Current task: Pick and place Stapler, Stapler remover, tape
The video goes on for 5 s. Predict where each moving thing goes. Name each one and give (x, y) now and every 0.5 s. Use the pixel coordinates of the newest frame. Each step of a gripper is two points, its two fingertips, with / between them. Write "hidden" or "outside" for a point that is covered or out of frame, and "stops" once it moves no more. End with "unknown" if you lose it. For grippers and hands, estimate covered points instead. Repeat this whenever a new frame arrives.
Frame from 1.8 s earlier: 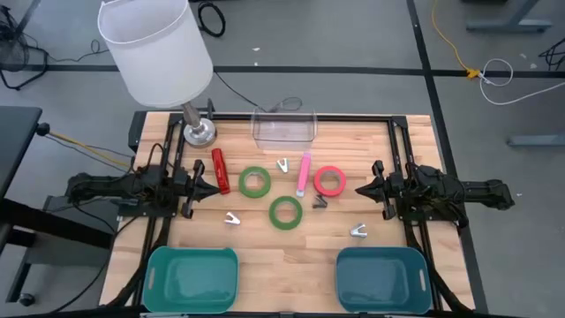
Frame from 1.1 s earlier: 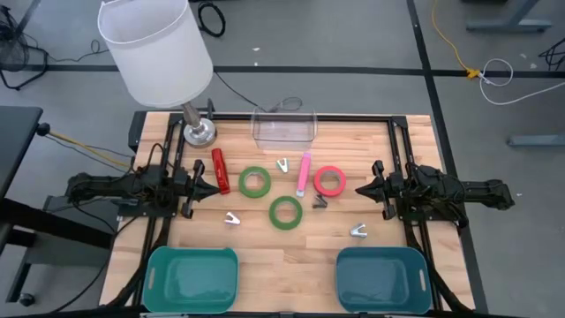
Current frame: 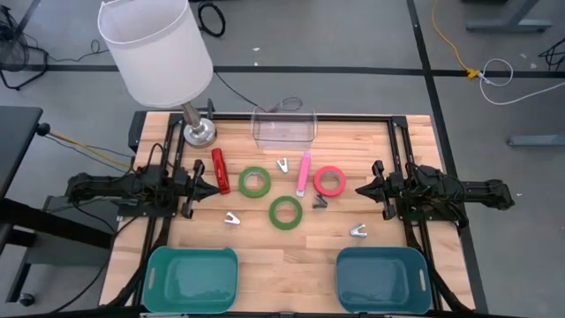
robot's right gripper: (355, 191)/(355, 191) (355, 191)/(355, 191) (355, 191)/(355, 191) (355, 191)/(355, 191) (355, 191)/(355, 191) (356, 190)/(356, 190) (363, 179)/(363, 179) (370, 171)/(370, 171) (383, 152)/(383, 152) (391, 133)/(391, 133) (374, 137)/(374, 137)

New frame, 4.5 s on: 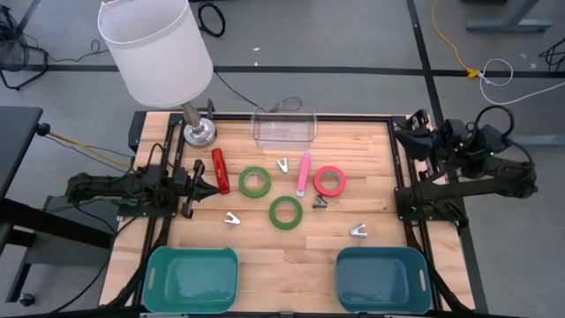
robot's right gripper: (391, 133)/(391, 133) (374, 137)/(374, 137) (353, 158)/(353, 158) (342, 169)/(342, 169) (337, 174)/(337, 174) (339, 184)/(339, 180) (337, 191)/(336, 181) (337, 192)/(336, 177) (338, 193)/(337, 177) (342, 200)/(338, 185) (340, 201)/(335, 186)

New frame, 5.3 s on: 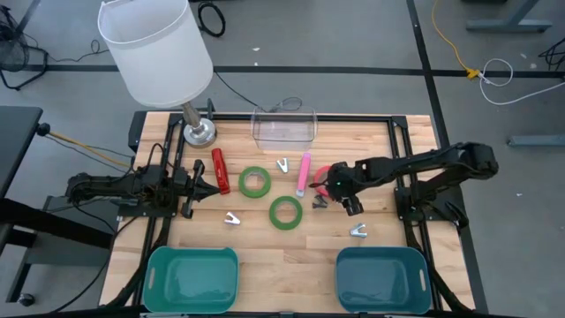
red tape roll: (329, 181) (329, 181) (329, 181) (329, 181) (331, 179) (335, 178) (342, 176) (340, 182) (330, 188) (332, 211) (344, 237)
robot's right gripper: (339, 202)/(334, 188) (335, 200)/(331, 186) (335, 200)/(330, 187) (334, 198)/(331, 190) (333, 197)/(332, 191) (338, 194)/(337, 189) (346, 193)/(345, 187) (345, 200)/(342, 194) (333, 206)/(330, 200) (342, 228)/(337, 222) (365, 262)/(359, 258)

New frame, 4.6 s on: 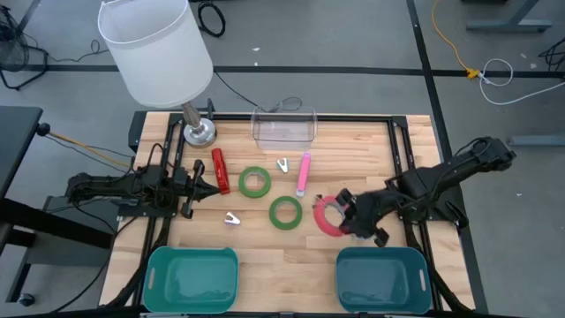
red tape roll: (333, 216) (347, 243) (361, 269) (375, 295) (371, 290) (365, 278) stops
robot's right gripper: (345, 235)/(341, 230) (371, 268)/(365, 264) (392, 293)/(385, 291) (394, 303)/(387, 301) (387, 300)/(381, 298) (381, 284)/(374, 282) (381, 284)/(374, 281) (383, 289)/(370, 284) (387, 293)/(372, 286) (375, 284)/(360, 272) (339, 243)/(334, 226)

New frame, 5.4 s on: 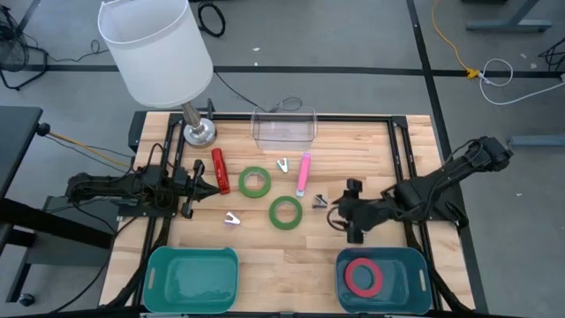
robot's right gripper: (332, 220)/(332, 204) (332, 210)/(334, 194) (323, 215)/(324, 194) (321, 214)/(321, 192) (323, 214)/(320, 192) (322, 214)/(320, 193) (319, 211)/(320, 190) (316, 211)/(318, 191) (316, 212)/(319, 193) (316, 210)/(319, 191) (309, 208)/(313, 189)

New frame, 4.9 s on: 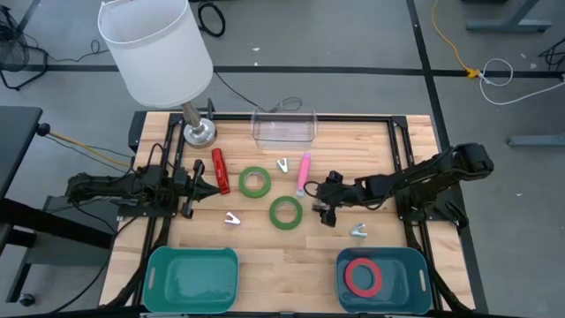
black staple remover: (320, 202) (320, 202) (320, 202) (320, 202) (320, 202) (320, 202) (320, 202) (318, 201) (310, 192) (302, 170) (299, 140)
robot's right gripper: (311, 209)/(316, 190) (310, 206)/(316, 186) (311, 208)/(317, 187) (315, 212)/(320, 192) (317, 213)/(321, 193) (314, 212)/(319, 193) (315, 209)/(319, 196) (315, 206)/(317, 197) (306, 199)/(308, 190) (294, 170)/(296, 160) (294, 133)/(297, 123)

